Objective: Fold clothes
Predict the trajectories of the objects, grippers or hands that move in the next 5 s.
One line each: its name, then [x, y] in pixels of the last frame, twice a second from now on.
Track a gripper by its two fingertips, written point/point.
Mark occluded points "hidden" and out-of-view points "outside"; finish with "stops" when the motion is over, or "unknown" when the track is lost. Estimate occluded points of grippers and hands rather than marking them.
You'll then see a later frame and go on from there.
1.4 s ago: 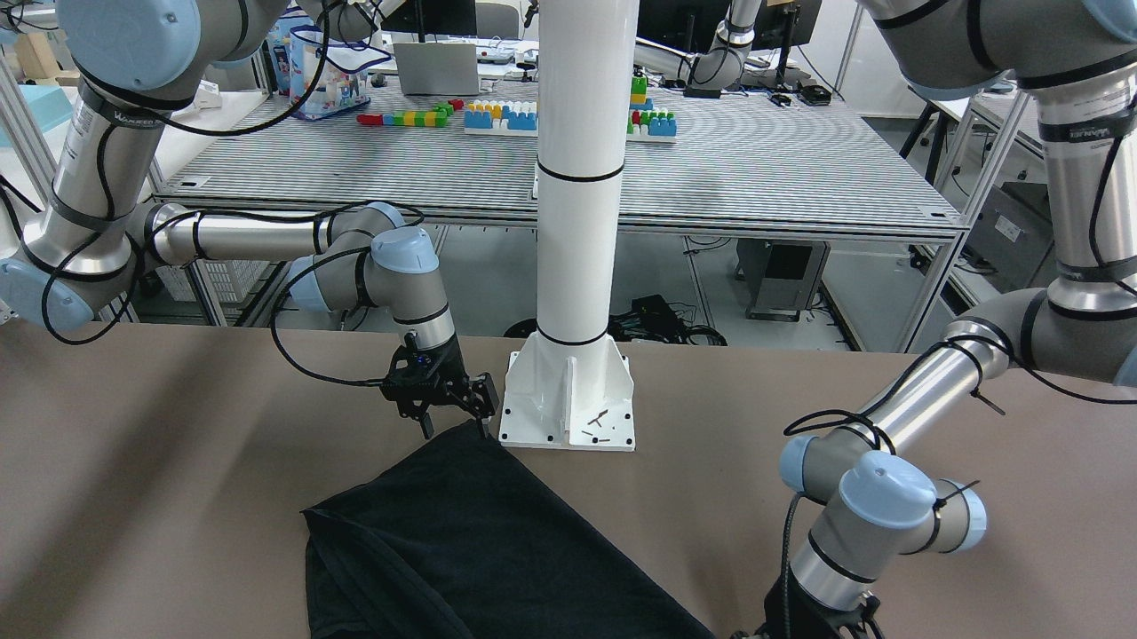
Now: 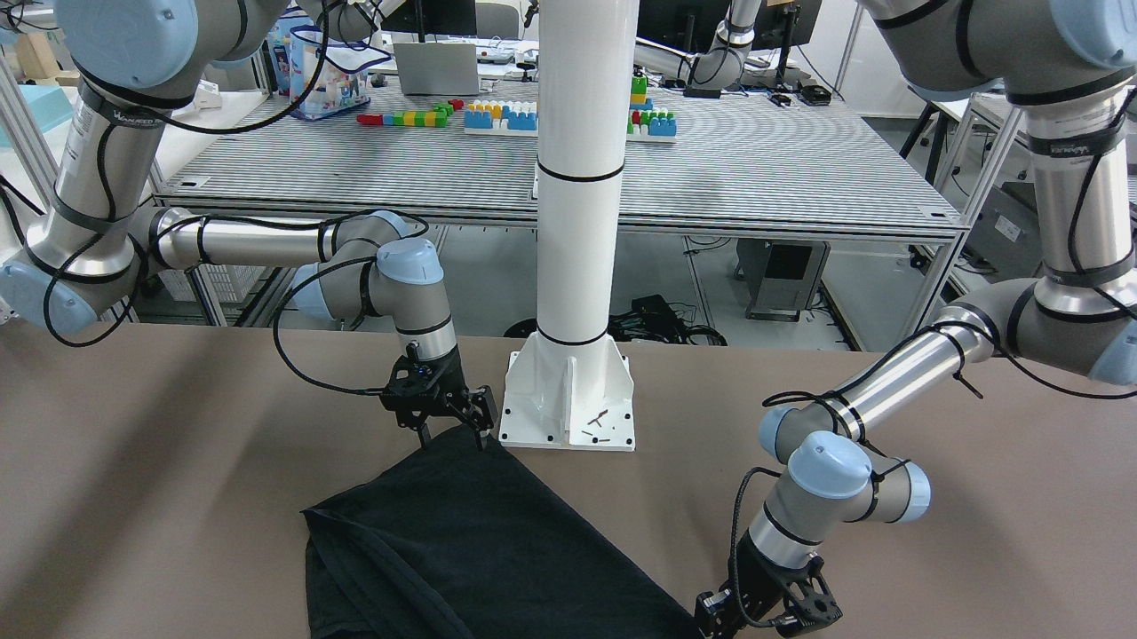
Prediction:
black T-shirt: [476, 557] [491, 565] [506, 572] [520, 581] [529, 588] [533, 591] [537, 593] [537, 593] [537, 593] [524, 590] [510, 587]
left gripper: [425, 447]/[483, 447] [427, 447]/[485, 448] [430, 447]/[487, 449] [432, 448]/[488, 450] [434, 459]/[487, 460] [438, 482]/[488, 482] [443, 505]/[489, 505] [447, 533]/[487, 530] [452, 561]/[485, 556] [441, 557]/[466, 552] [426, 548]/[445, 544]

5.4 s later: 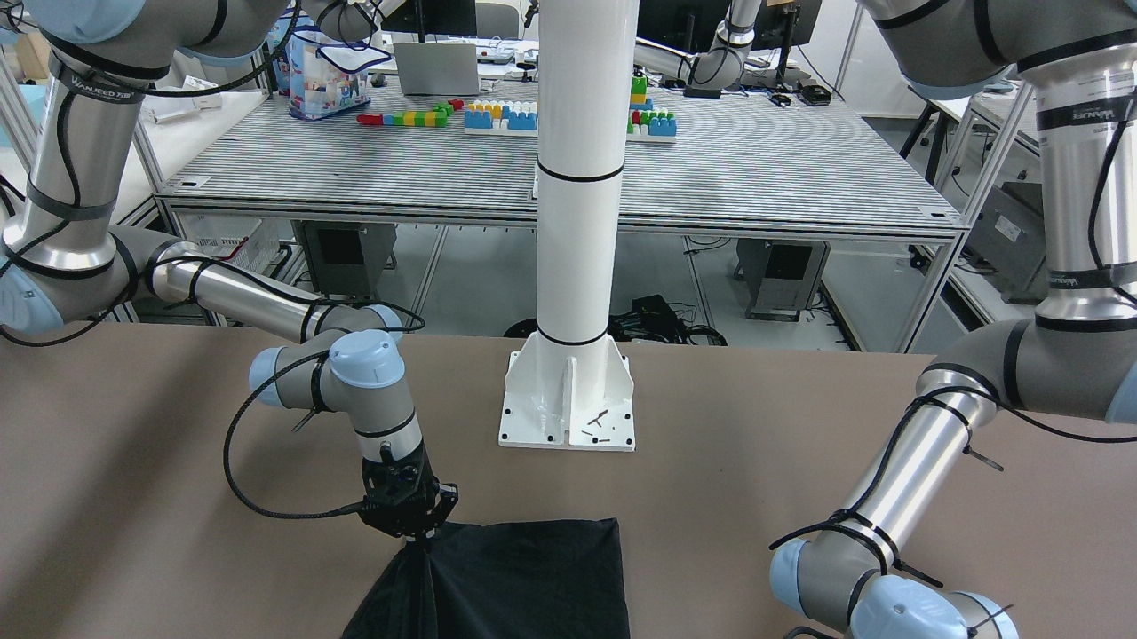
black T-shirt: [499, 584] [490, 575] [481, 566] [481, 566] [481, 566] [481, 566] [481, 566] [480, 566] stops
left gripper: [416, 541]/[428, 538] [405, 523]/[425, 518] [396, 506]/[423, 501] [400, 507]/[421, 501] [402, 506]/[423, 499] [403, 503]/[427, 496] [403, 501]/[430, 493] [397, 502]/[419, 493] [391, 503]/[408, 493] [384, 504]/[397, 493] [376, 511]/[402, 504]

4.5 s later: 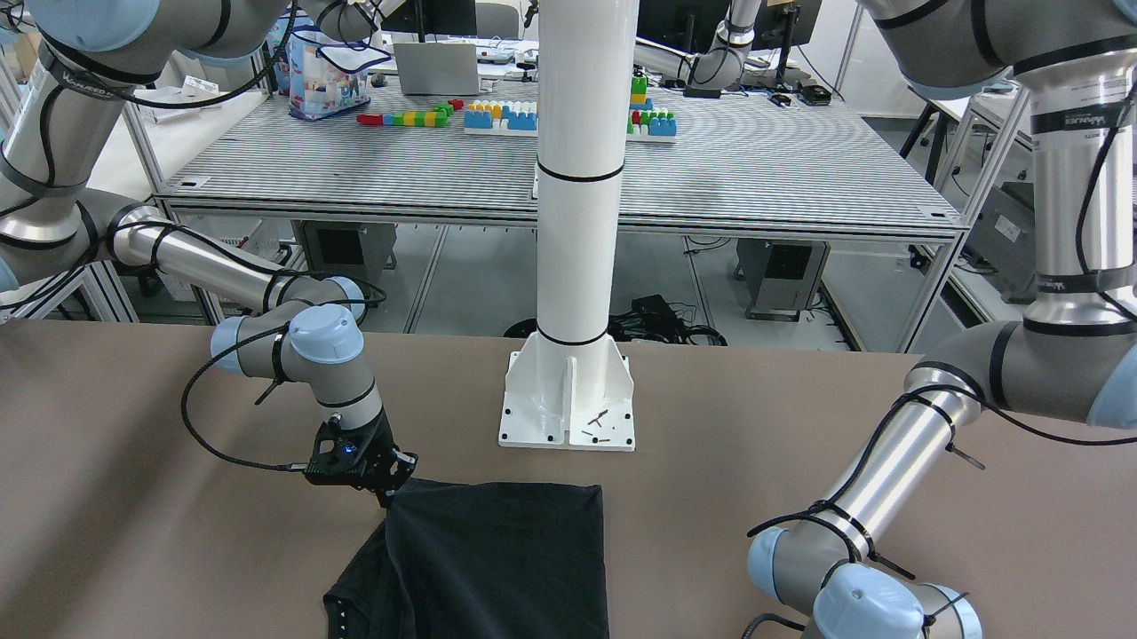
left gripper: [384, 504]/[396, 493] [376, 512]/[403, 505] [368, 520]/[410, 517] [359, 532]/[414, 532] [344, 570]/[403, 566] [329, 608]/[392, 600] [320, 624]/[386, 617] [313, 633]/[383, 628] [309, 637]/[380, 635] outside outside

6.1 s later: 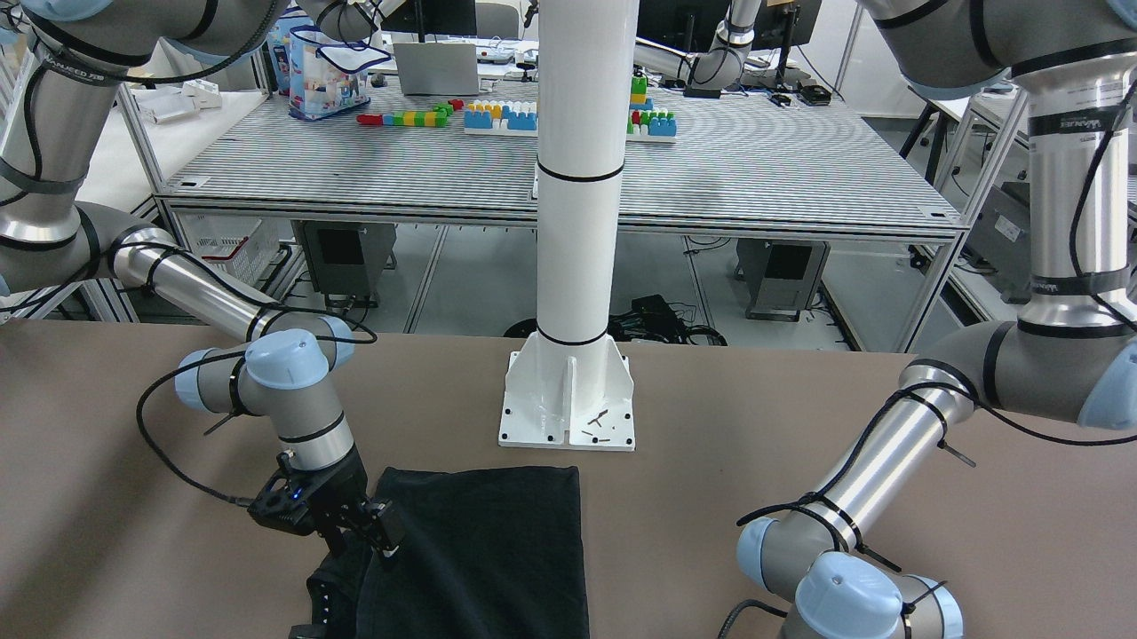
black T-shirt: [460, 557] [460, 557] [460, 557] [460, 557] [460, 557] [460, 557] [469, 556] [479, 555] stops
left gripper: [346, 557]/[389, 554] [364, 519]/[398, 516] [381, 485]/[407, 481] [385, 485]/[406, 481] [390, 486]/[406, 481] [394, 486]/[405, 481] [412, 478]/[423, 472] [431, 469]/[441, 464] [442, 463]/[452, 458] stops
right gripper: outside outside outside outside outside outside outside outside [618, 561]/[668, 560] [607, 517]/[642, 521] [600, 480]/[621, 489]

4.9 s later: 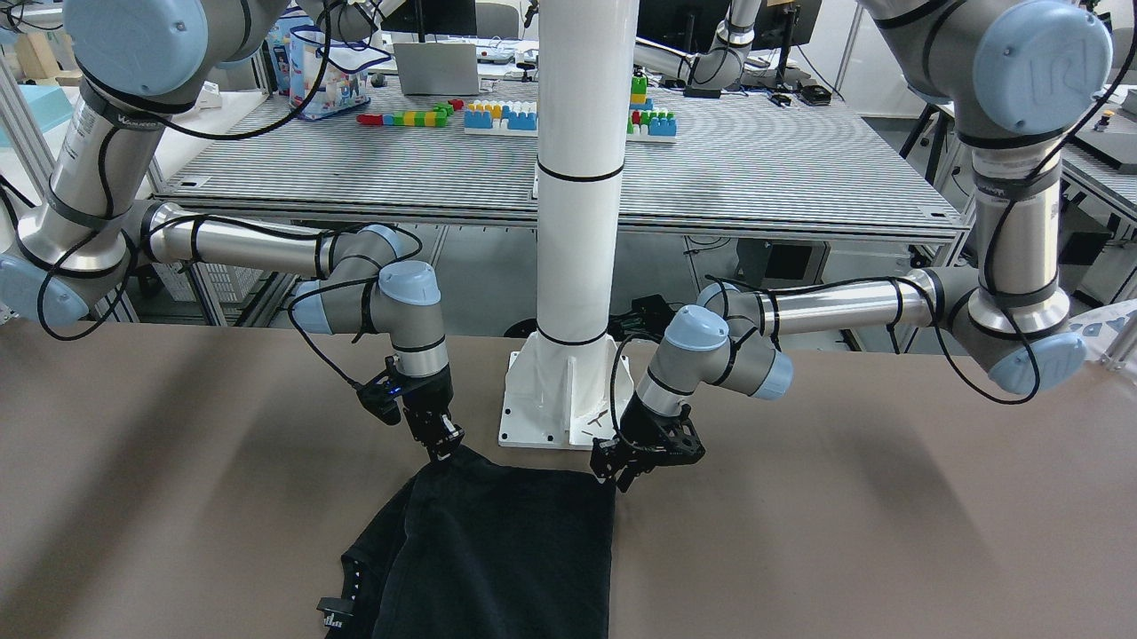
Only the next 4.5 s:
black T-shirt: [485, 552] [485, 552] [484, 550] [483, 549] [452, 576] [418, 604] [384, 632] stops

